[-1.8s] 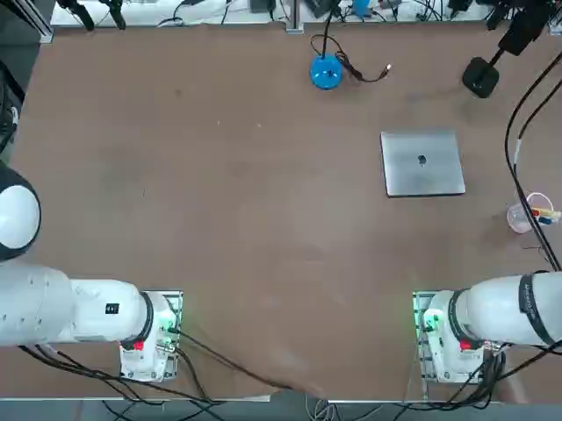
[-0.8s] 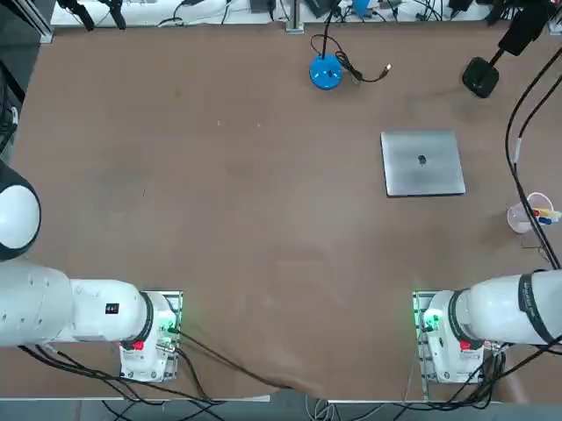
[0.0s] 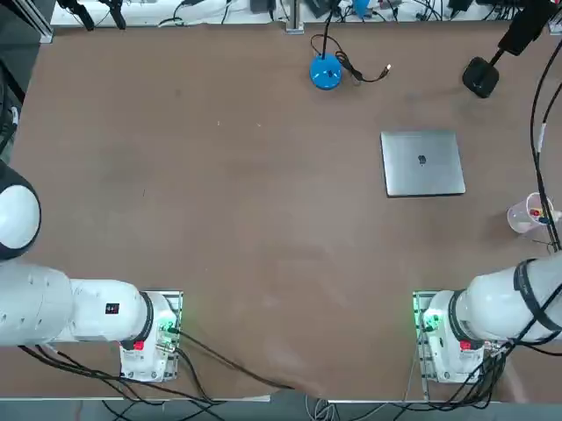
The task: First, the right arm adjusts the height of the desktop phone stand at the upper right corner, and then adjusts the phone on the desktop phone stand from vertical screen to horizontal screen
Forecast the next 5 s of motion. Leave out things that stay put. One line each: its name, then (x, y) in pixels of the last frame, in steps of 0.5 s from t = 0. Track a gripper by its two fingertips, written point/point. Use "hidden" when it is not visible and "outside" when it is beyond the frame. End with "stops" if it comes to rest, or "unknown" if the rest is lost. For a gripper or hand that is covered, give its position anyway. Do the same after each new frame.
black phone: (526, 26) (526, 26) (526, 26) (526, 26) (526, 26) (526, 27) (525, 28) (524, 30) (521, 33) (513, 43) (508, 51)
right gripper: outside outside outside outside (520, 9)/(541, 15) (520, 11)/(541, 17) (519, 13)/(540, 19) (518, 14)/(539, 21) (515, 18)/(537, 25) (509, 27)/(530, 34) (504, 32)/(526, 41)

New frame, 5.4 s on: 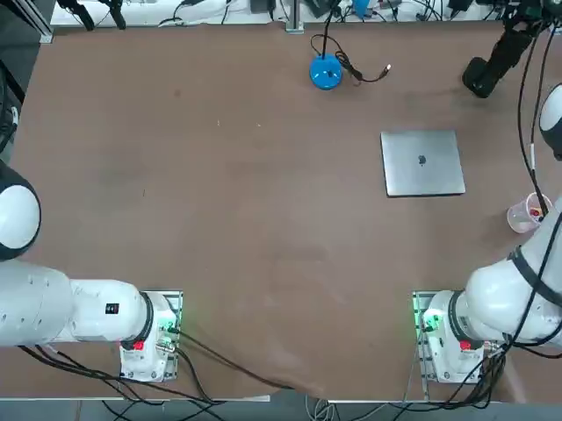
right gripper: (503, 34)/(524, 43) (503, 32)/(526, 39) (503, 30)/(530, 33) (497, 12)/(530, 15) (472, 23)/(504, 25) (458, 60)/(487, 51) (472, 58)/(502, 54) (482, 51)/(512, 60) (487, 48)/(517, 62) stops

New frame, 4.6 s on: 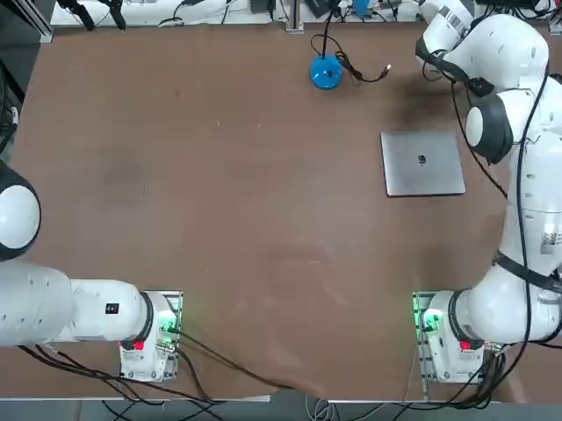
right gripper: (489, 46)/(518, 64) (492, 47)/(517, 64) (495, 47)/(515, 61) (495, 47)/(515, 61) (496, 47)/(515, 61) (496, 46)/(515, 61) (497, 45)/(514, 62) (498, 44)/(512, 62) (501, 42)/(510, 63) stops

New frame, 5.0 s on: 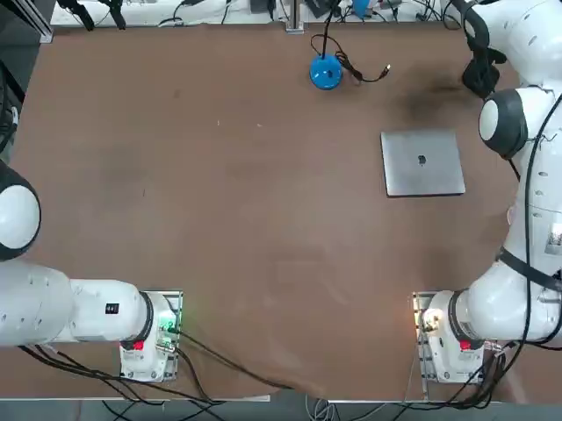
right gripper: (503, 41)/(508, 63) (505, 41)/(506, 63) (506, 41)/(503, 63) (508, 42)/(502, 63) (509, 42)/(501, 63) (511, 43)/(499, 62) (512, 40)/(495, 59) (514, 32)/(480, 34) (501, 11)/(472, 17) outside outside

